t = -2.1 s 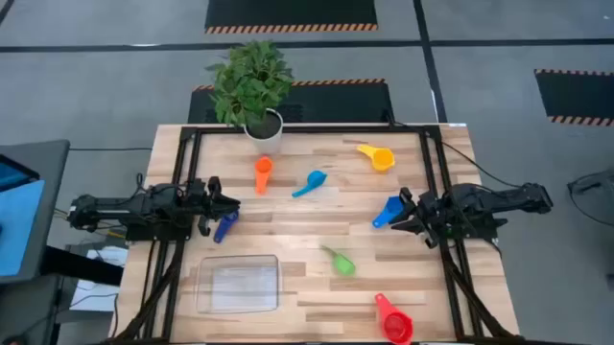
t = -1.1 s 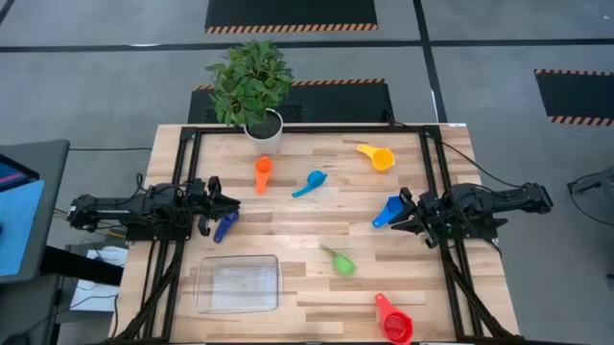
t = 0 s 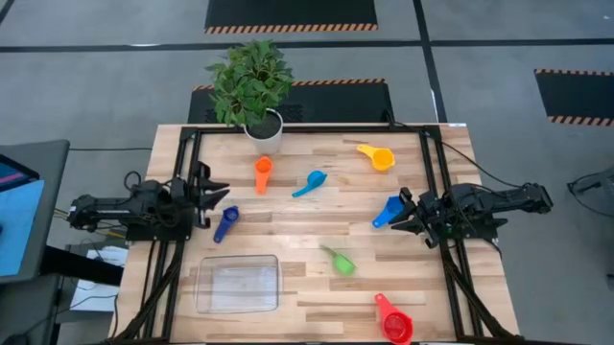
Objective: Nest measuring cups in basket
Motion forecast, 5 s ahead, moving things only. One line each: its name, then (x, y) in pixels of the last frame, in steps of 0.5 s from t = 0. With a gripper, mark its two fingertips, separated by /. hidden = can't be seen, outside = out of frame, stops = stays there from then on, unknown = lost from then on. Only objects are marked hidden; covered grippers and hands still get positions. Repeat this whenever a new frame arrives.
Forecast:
robot's left gripper: (230, 186)/(231, 190) (230, 181)/(232, 186) (246, 192)/(246, 196) (251, 190)/(251, 194) (253, 188)/(253, 192) (251, 204)/(251, 208) (245, 208)/(246, 212) (245, 208)/(246, 212) (252, 208)/(252, 211) (239, 228)/(236, 231) (236, 209)/(235, 213)
robot's right gripper: (391, 229)/(388, 224) (391, 229)/(388, 224) (399, 207)/(397, 201) (435, 183)/(433, 176) (399, 190)/(397, 183) (383, 245)/(379, 239) (376, 277)/(374, 270) (371, 271)/(372, 265) (379, 277)/(380, 272) (394, 290)/(396, 284) (385, 285)/(387, 279)

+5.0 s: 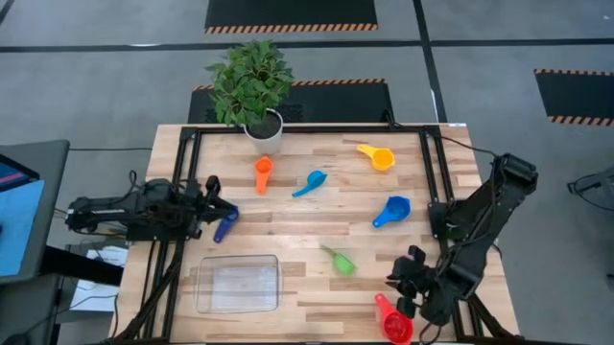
red measuring cup: (394, 321) (394, 321) (394, 321) (394, 321) (394, 321) (394, 321) (383, 312) (353, 289) (324, 266) (292, 243) (258, 253)
robot's right gripper: (385, 285)/(387, 279) (402, 300)/(403, 294) (398, 296)/(399, 290) (402, 316)/(403, 307) (402, 316)/(404, 308) (401, 321)/(403, 309) (396, 317)/(399, 306) (380, 295)/(381, 294) (336, 268)/(336, 268) (289, 229)/(289, 229) (246, 240)/(246, 239)

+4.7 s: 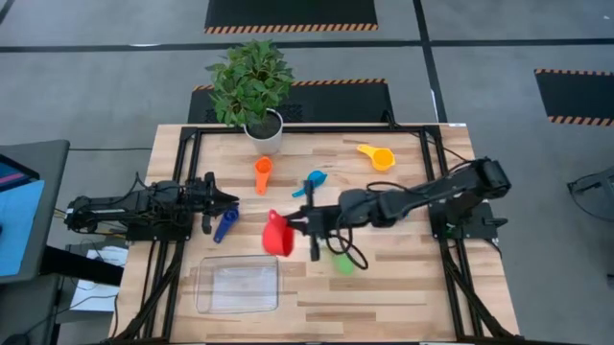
red measuring cup: (277, 235) (246, 265) (240, 278) (246, 280) (251, 282) (252, 282) (250, 284) (238, 288) (235, 288) (237, 287) (239, 285)
robot's right gripper: (272, 225)/(272, 224) (241, 252)/(241, 251) (235, 268)/(235, 267) (246, 270)/(245, 269) (249, 273)/(247, 270) (249, 275)/(247, 272) (251, 277)/(247, 270) (251, 278)/(245, 269) (265, 255)/(262, 247) (340, 236)/(340, 230) (392, 209)/(395, 206)

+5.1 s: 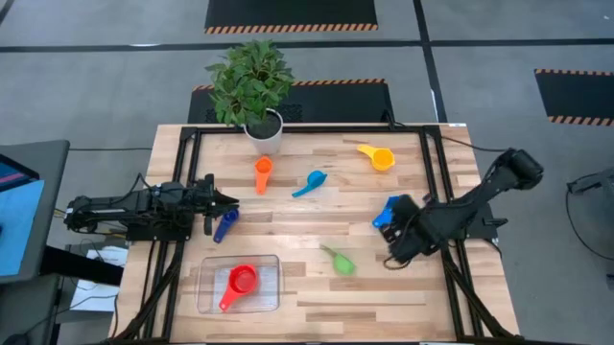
large blue measuring cup: (393, 211) (393, 211) (393, 211) (392, 211) (383, 213) (355, 207) (342, 204) (343, 204) (339, 203) (333, 200) (326, 197)
robot's right gripper: (396, 205)/(400, 203) (406, 198)/(409, 196) (396, 212)/(397, 208) (400, 208)/(401, 205) (382, 213)/(383, 210) (340, 203)/(341, 199) (346, 203)/(346, 199) (355, 210)/(355, 198) (349, 209)/(347, 198) (346, 213)/(345, 203) (329, 207)/(329, 206)

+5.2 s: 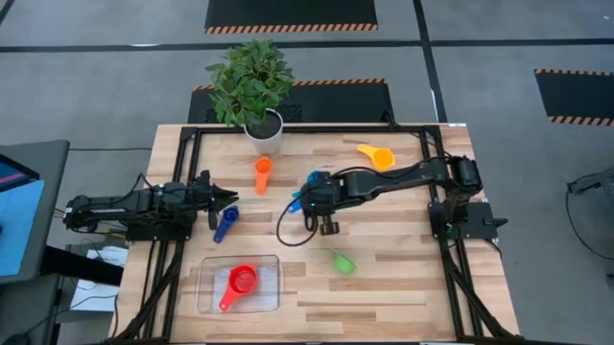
large blue measuring cup: (311, 199) (265, 223) (230, 249) (235, 262) (239, 274) stops
robot's right gripper: (312, 209)/(312, 208) (261, 238)/(261, 237) (231, 264)/(231, 263) (240, 275)/(240, 275) (245, 285)/(245, 285) (245, 288)/(245, 287) (246, 290)/(245, 284) (246, 292)/(243, 282) (285, 253)/(283, 246) (329, 225)/(328, 221) (363, 205)/(364, 201)

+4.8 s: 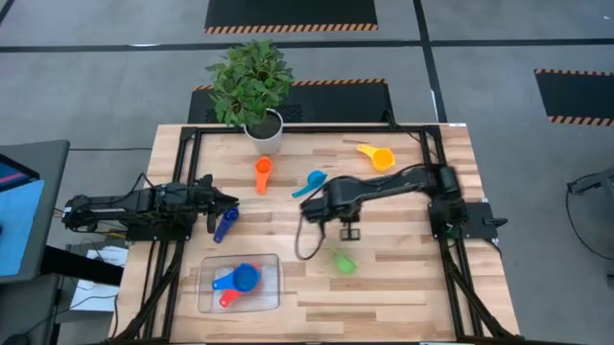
robot's right gripper: (356, 211)/(356, 207) (374, 201)/(375, 198) (387, 156)/(390, 155) (382, 159)/(385, 158) (370, 157)/(372, 155) (359, 175)/(360, 172) (363, 164)/(368, 158) (367, 162)/(378, 154) (372, 166)/(383, 158) (371, 171)/(382, 162) (368, 174)/(377, 166)

